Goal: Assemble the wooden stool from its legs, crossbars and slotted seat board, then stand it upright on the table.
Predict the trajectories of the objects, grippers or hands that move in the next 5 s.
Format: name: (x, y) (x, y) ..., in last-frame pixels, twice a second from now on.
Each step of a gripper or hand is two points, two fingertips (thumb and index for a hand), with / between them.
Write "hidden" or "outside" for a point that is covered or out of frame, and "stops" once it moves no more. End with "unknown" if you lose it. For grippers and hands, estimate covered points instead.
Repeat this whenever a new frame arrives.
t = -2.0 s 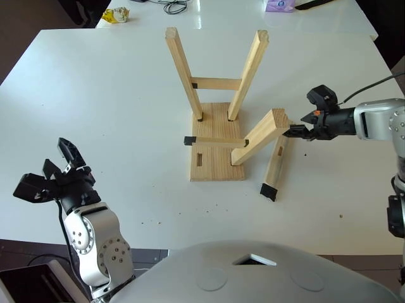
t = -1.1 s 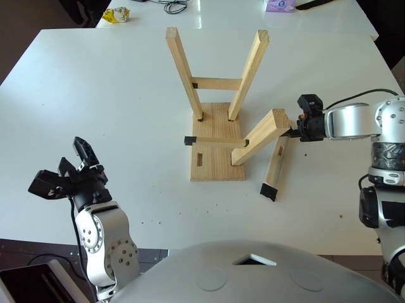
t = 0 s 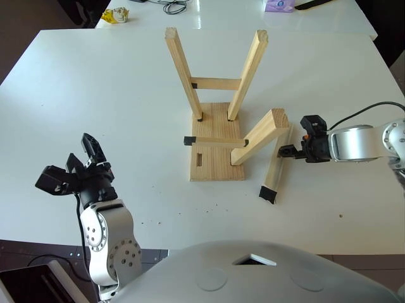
wooden leg with black-taped end: (277, 162) (273, 162) (273, 162) (272, 161) (271, 161) (275, 161) (280, 159) (282, 158) (283, 141) (287, 114) (290, 86)
left gripper: (85, 133)/(71, 153) (89, 134)/(76, 153) (91, 138)/(78, 157) (92, 135)/(78, 154) (93, 133)/(78, 151) (94, 134)/(81, 152) (93, 130)/(80, 149) (94, 128)/(80, 147) (92, 119)/(79, 138) (86, 104)/(74, 124) (81, 90)/(70, 109)
right gripper: (278, 151)/(289, 152) (271, 134)/(280, 135) (281, 143)/(293, 142) (269, 153)/(281, 154) (258, 164)/(268, 165) (265, 166)/(275, 170) (273, 166)/(282, 170) (280, 169)/(288, 173) (282, 156)/(291, 159) (283, 130)/(291, 133) (283, 104)/(292, 107)

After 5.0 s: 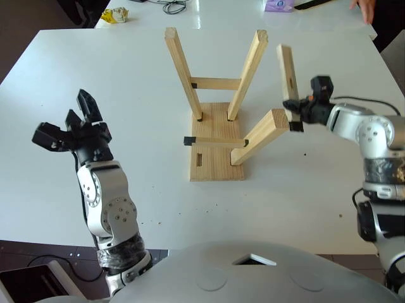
wooden leg with black-taped end: (290, 86) (269, 53) (248, 19) (247, 11) (237, 21) (217, 31) (212, 33) (208, 36) (204, 37) (200, 37) (183, 68)
left gripper: (81, 90)/(70, 109) outside outside outside outside (222, 8)/(201, 2) (221, 12)/(198, 4) (220, 16)/(195, 6) (215, 14)/(190, 5) (206, 9)/(183, 2) (192, 50)/(177, 39)
right gripper: (283, 104)/(292, 107) outside outside outside (230, 28)/(238, 10) (228, 65)/(229, 28) (229, 71)/(230, 37) (230, 78)/(230, 45) (231, 79)/(229, 46) (233, 76)/(226, 42) outside

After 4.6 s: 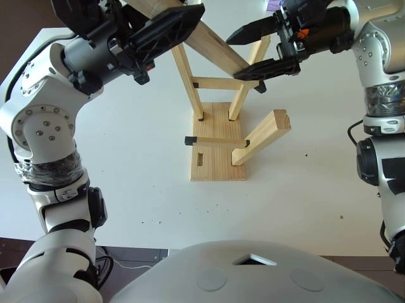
wooden leg with black-taped end: (199, 37) (179, 76) (159, 115) (166, 127) (171, 133) (169, 136) (170, 136) (170, 140) (171, 142) (173, 137) (177, 132)
partly assembled wooden stool: (227, 117) (227, 117) (227, 117) (229, 116) (232, 115) (232, 115) (232, 115) (232, 115) (232, 115) (234, 114) (240, 113)
left gripper: (204, 8)/(182, 1) (189, 61)/(176, 48) (174, 114)/(170, 95) (182, 130)/(178, 109) (187, 136)/(182, 115) (185, 141)/(180, 119) (186, 142)/(181, 120) (186, 146)/(183, 124) (187, 149)/(184, 127) (188, 146)/(187, 124) (190, 142)/(190, 121)
right gripper: (234, 76)/(226, 42) outside outside outside outside outside outside outside outside outside (297, 1)/(319, 0)

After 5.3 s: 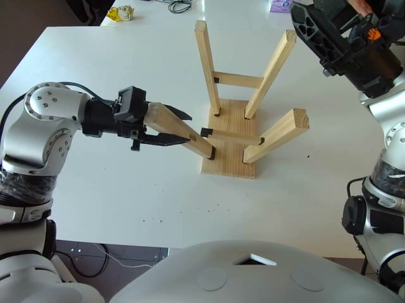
wooden leg with black-taped end: (178, 130) (181, 128) (178, 136) (185, 131) (177, 130) (169, 129) (168, 126) (175, 122) (182, 118) (186, 116) (191, 115)
partly assembled wooden stool: (245, 112) (248, 114) (245, 123) (251, 122) (242, 120) (234, 118) (232, 116) (240, 114) (246, 111) (251, 110) (255, 108)
left gripper: (190, 140)/(192, 119) (192, 139)/(196, 118) (189, 149)/(193, 127) (195, 143)/(200, 122) (187, 142)/(192, 121) (179, 141)/(184, 120) (177, 138)/(183, 118) (184, 134)/(190, 114) (190, 130)/(196, 111) (195, 128)/(201, 109) (199, 127)/(205, 108)
right gripper: (292, 3)/(313, 0) (288, 13)/(308, 2) (290, 19)/(310, 8) (290, 19)/(310, 9) (296, 21)/(319, 12) (303, 23)/(328, 15) (298, 29)/(323, 18) (275, 41)/(298, 23) (254, 56)/(275, 33) (240, 77)/(255, 62) (226, 99)/(236, 92)
human hand: (351, 9)/(370, 18) (349, 16)/(370, 25) (348, 16)/(369, 24) (349, 17)/(371, 25) (350, 17)/(371, 25) (350, 17)/(371, 25) (350, 17)/(372, 25) (351, 18)/(372, 26) stops

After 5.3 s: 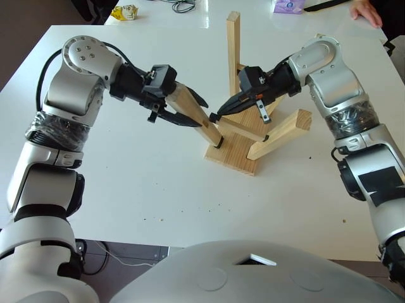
wooden leg with black-taped end: (194, 114) (203, 110) (191, 121) (177, 130) (173, 134) (175, 134) (178, 134) (187, 131) (198, 126) (210, 118) (223, 110)
partly assembled wooden stool: (258, 107) (267, 106) (256, 108) (239, 112) (235, 116) (239, 120) (243, 123) (248, 120) (247, 109) (250, 99) (253, 90)
left gripper: (202, 126)/(208, 107) (210, 120)/(218, 103) (201, 132)/(206, 113) (188, 143)/(191, 122) (183, 148)/(187, 126) (185, 148)/(190, 127) (188, 148)/(194, 127) (197, 144)/(202, 123) (209, 136)/(209, 117) (224, 126)/(219, 107) (239, 115)/(230, 97)
right gripper: (218, 112)/(224, 110) (222, 114)/(228, 112) outside (341, 61)/(345, 61) (331, 57)/(335, 56) (315, 50)/(319, 48) (302, 45)/(306, 42) outside outside outside (263, 66)/(267, 65)
human hand: (354, 19)/(376, 27) (354, 19)/(376, 27) outside (344, 15)/(365, 22) (346, 15)/(367, 23) (349, 16)/(370, 24) (351, 17)/(373, 25) outside (352, 14)/(373, 20) (350, 16)/(372, 23) (349, 18)/(371, 27)

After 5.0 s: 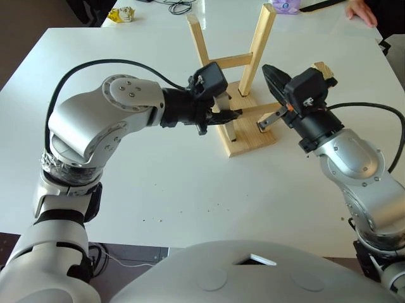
wooden leg with black-taped end: (223, 110) (226, 109) (228, 107) (231, 107) (229, 109) (228, 110) (226, 111) (217, 114) (204, 121) (204, 121) (201, 119)
partly assembled wooden stool: (253, 90) (256, 89) (258, 88) (262, 88) (261, 89) (260, 91) (259, 93) (252, 95) (244, 102) (242, 100) (241, 100)
left gripper: (239, 115)/(230, 97) (242, 114)/(233, 97) (243, 114)/(236, 97) (244, 114)/(239, 97) (243, 116)/(238, 99) (241, 118)/(236, 101) (240, 121)/(235, 104) (232, 123)/(227, 106) (218, 131)/(216, 112) (223, 133)/(212, 110) (211, 116)/(194, 91)
right gripper: (263, 66)/(267, 65) (247, 95)/(251, 93) (247, 104)/(250, 102) (380, 3)/(388, 1) (358, 34)/(364, 32) (335, 65)/(341, 62) (313, 97)/(318, 92) (306, 103)/(311, 98) (297, 116)/(301, 112) (294, 113)/(297, 109) (309, 98)/(311, 95)

